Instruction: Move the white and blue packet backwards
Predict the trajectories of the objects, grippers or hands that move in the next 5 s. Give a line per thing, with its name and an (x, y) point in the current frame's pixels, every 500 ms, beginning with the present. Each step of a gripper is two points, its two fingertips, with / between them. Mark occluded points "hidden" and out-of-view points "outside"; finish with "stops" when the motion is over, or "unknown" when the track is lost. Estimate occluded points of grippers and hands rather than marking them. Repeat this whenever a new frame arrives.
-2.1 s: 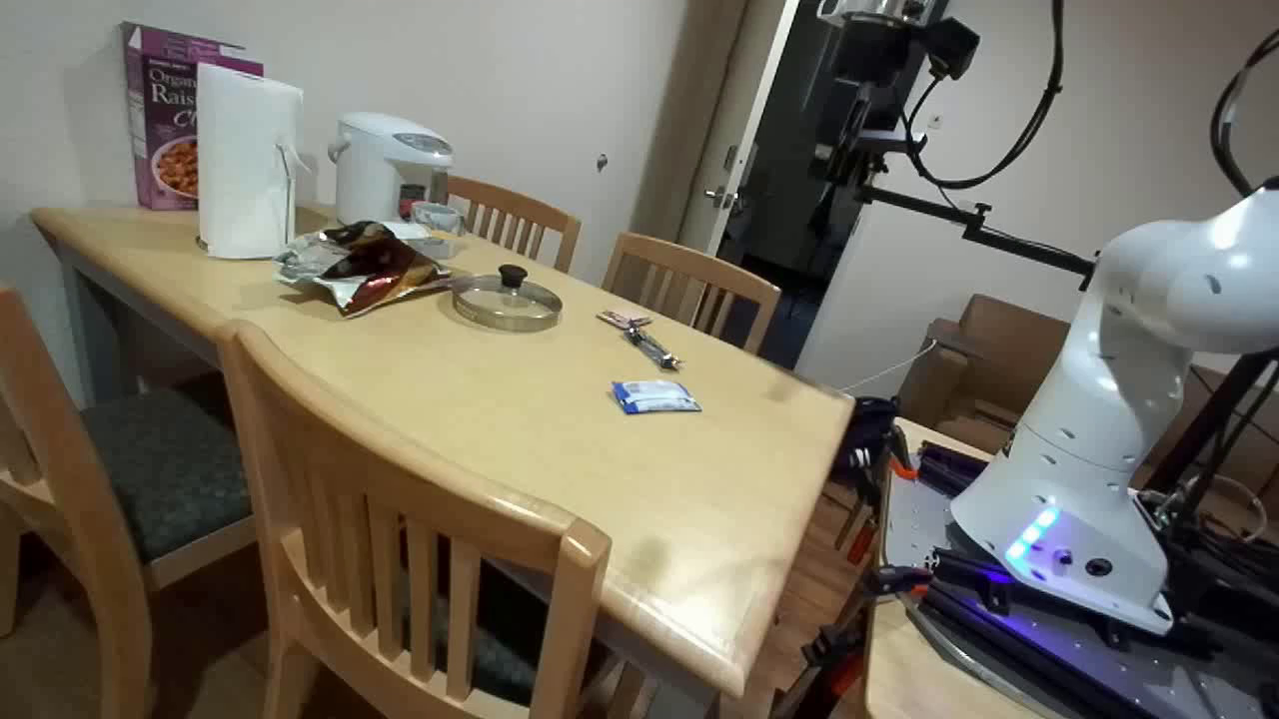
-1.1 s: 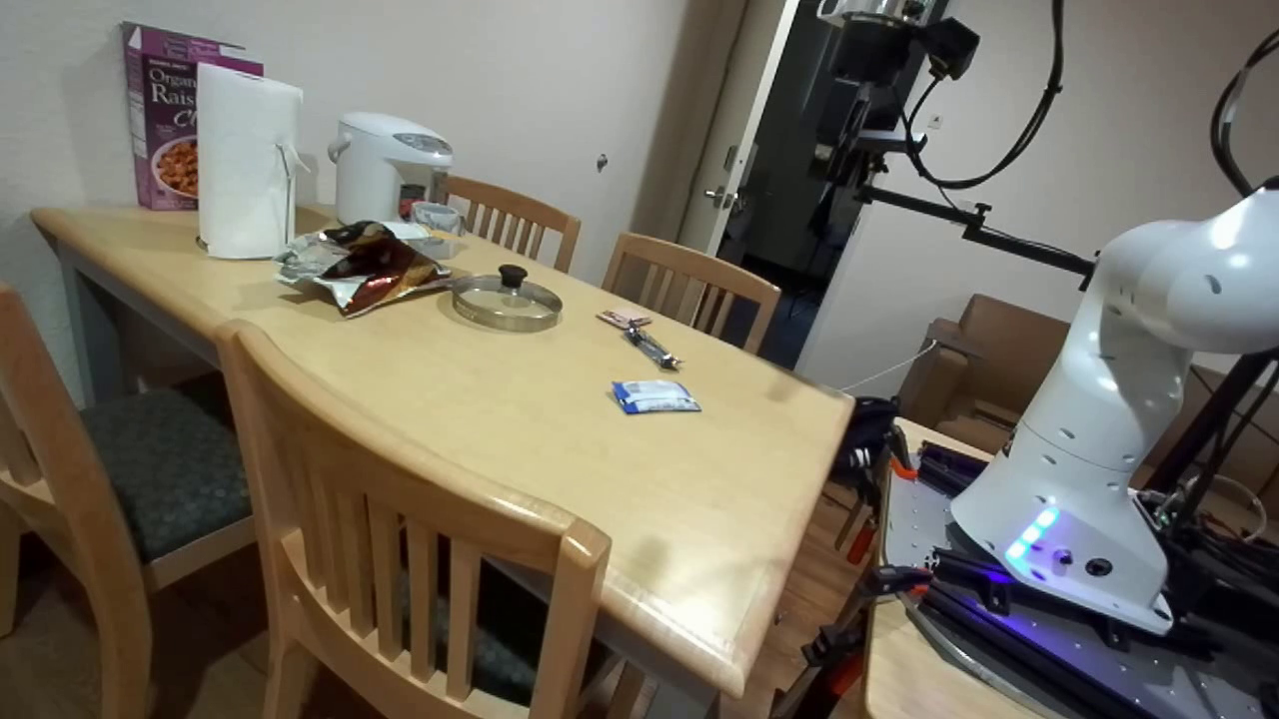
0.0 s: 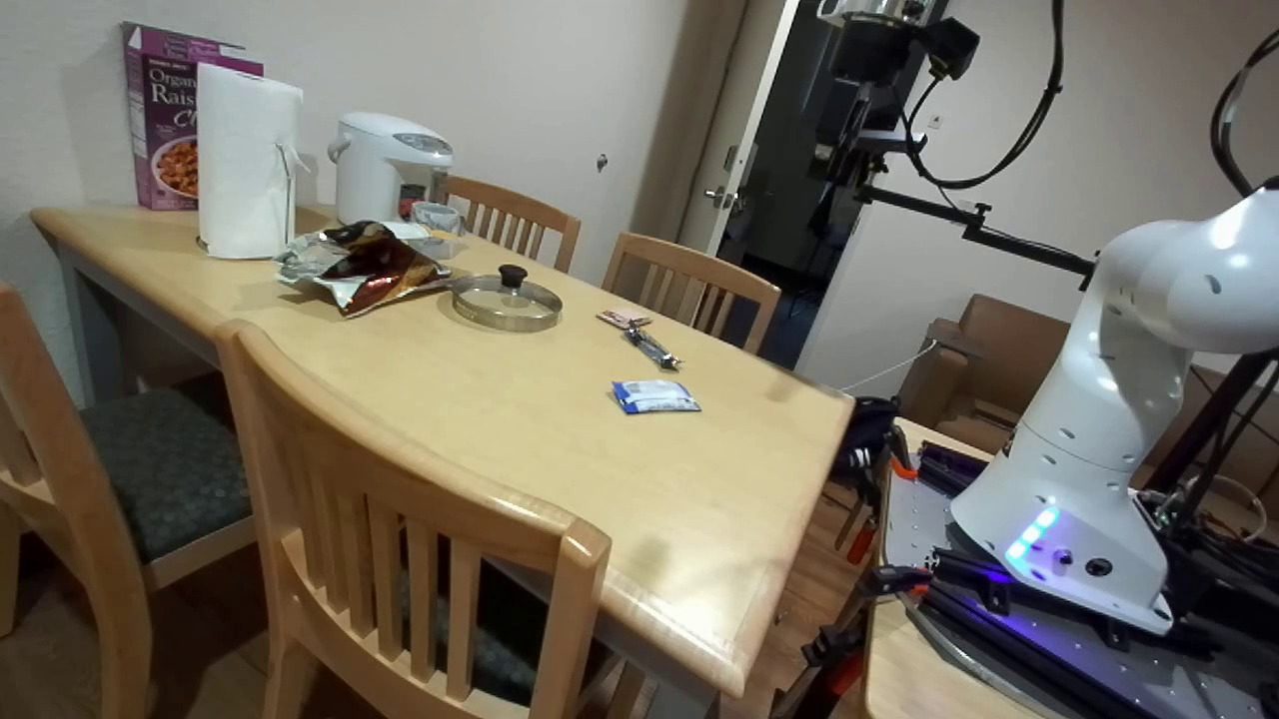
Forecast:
gripper: (827, 181)/(814, 181) (827, 181)/(814, 181) (825, 187)/(813, 187) (814, 198)/(805, 199) (783, 212)/(773, 216) (747, 243)/(735, 251) (720, 263)/(707, 272) (704, 293)/(691, 306) (705, 310)/(696, 324) (703, 322)/(696, 338) (707, 317)/(700, 335)

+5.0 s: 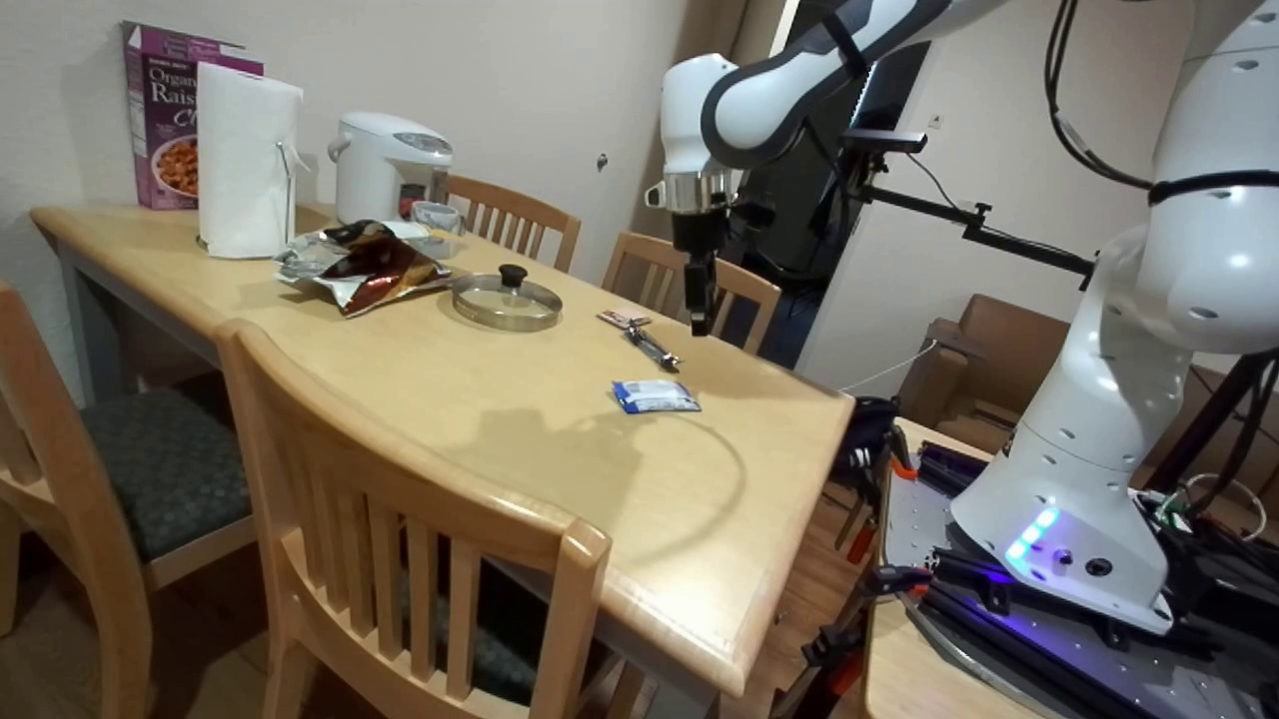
gripper: (707, 317)/(700, 335) (662, 316)/(652, 338) (649, 346)/(637, 372) (654, 344)/(633, 371) (649, 340)/(630, 367) (631, 325)/(626, 360) (620, 310)/(623, 349) (617, 308)/(620, 348) (607, 333)/(619, 371) (628, 355)/(643, 388) (641, 363)/(658, 392)

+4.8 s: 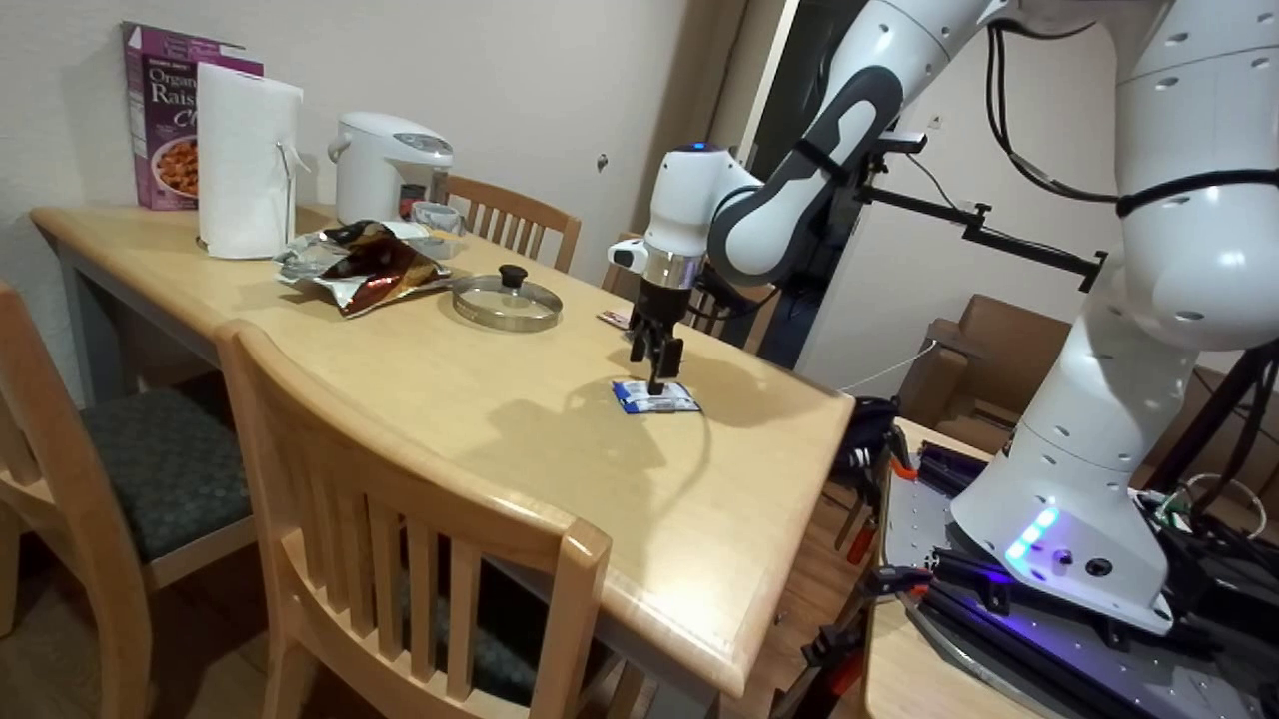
white and blue packet: (655, 397) (655, 397) (655, 397) (655, 397) (655, 397) (657, 398) (662, 395) (663, 380) (664, 350) (656, 322) (639, 322)
gripper: (637, 362)/(653, 393) (644, 356)/(659, 384) (638, 361)/(652, 389) (643, 372)/(659, 400) (647, 385)/(660, 406) (650, 393)/(655, 402) (652, 392)/(653, 393) (656, 373)/(657, 374) (659, 340)/(659, 341) (653, 312)/(653, 314) (640, 307)/(639, 308)

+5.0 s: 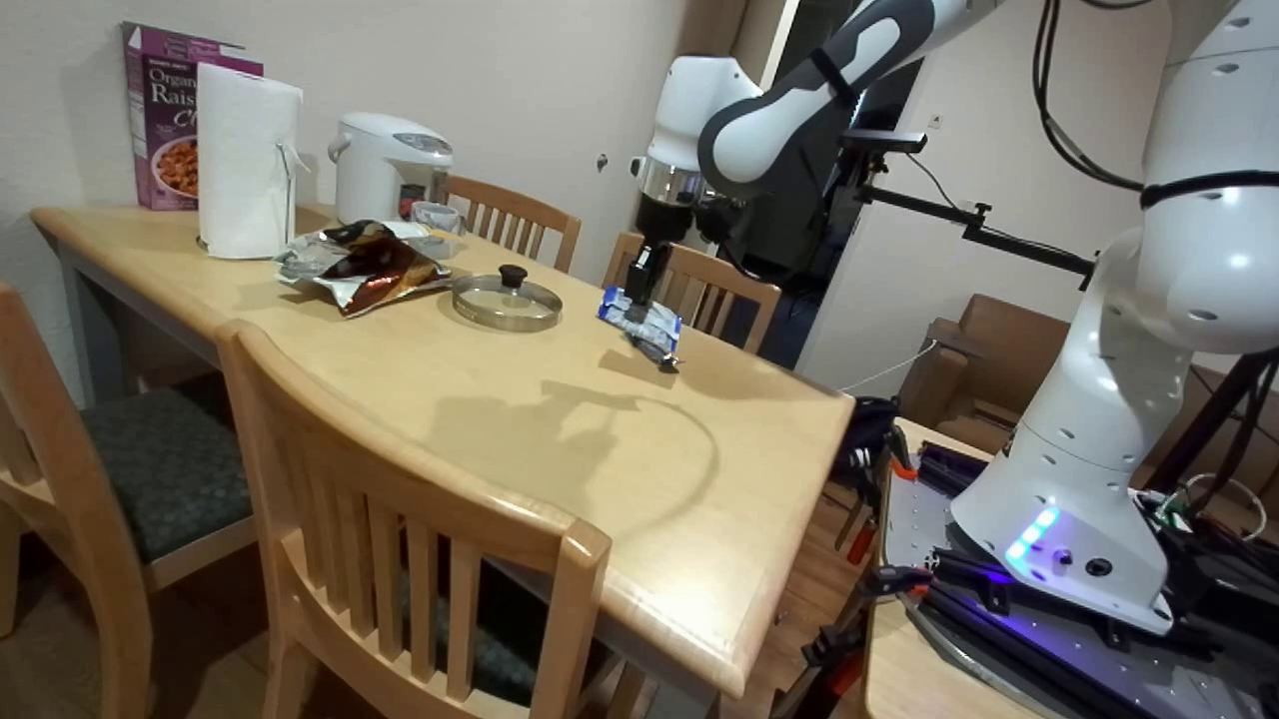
white and blue packet: (639, 322) (620, 317) (607, 314) (608, 315) (616, 321) (629, 330) (634, 333) (629, 338) (617, 345) (610, 350) (605, 350)
gripper: (640, 307)/(639, 308) (623, 305)/(622, 306) (611, 304)/(609, 304) (614, 304)/(611, 304) (622, 310)/(620, 309) (636, 321)/(633, 320) (643, 325)/(640, 325) (634, 318)/(632, 317) (619, 324)/(617, 323) (618, 349)/(616, 349) (627, 350)/(612, 348)

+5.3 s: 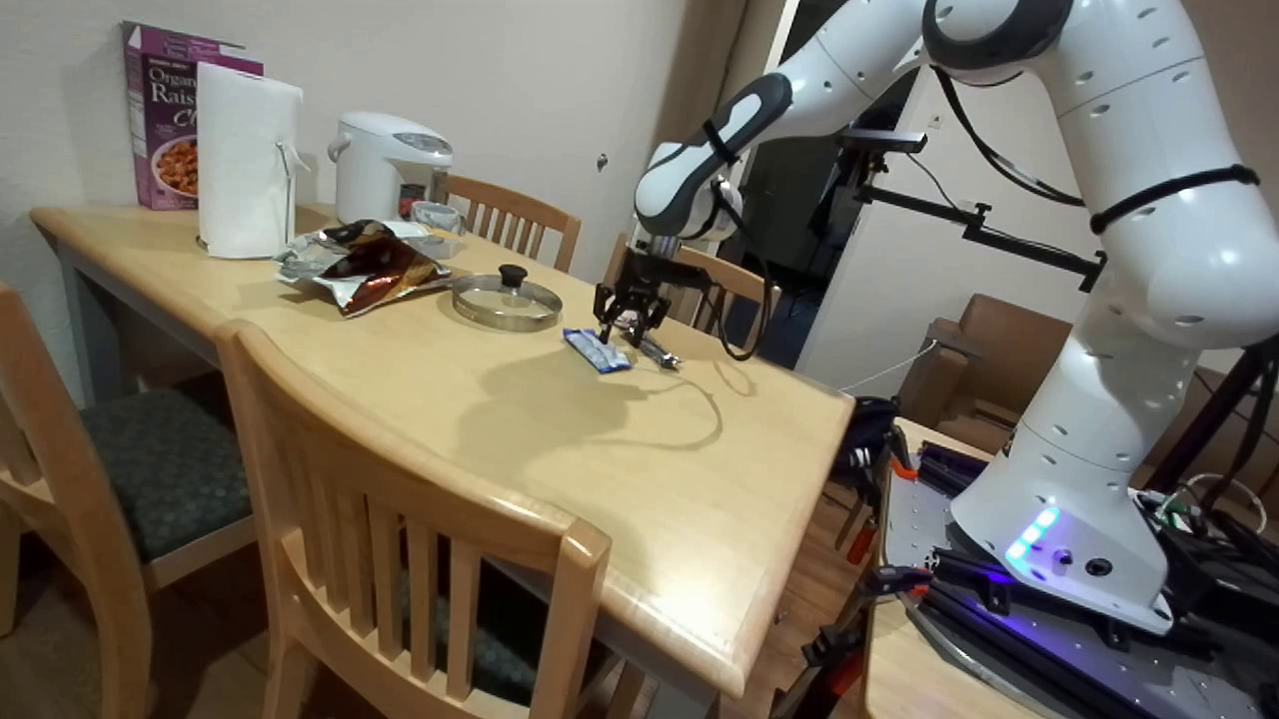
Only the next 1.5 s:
gripper: (634, 347)/(605, 343) (643, 318)/(601, 310) (650, 294)/(609, 287) (661, 280)/(623, 280)

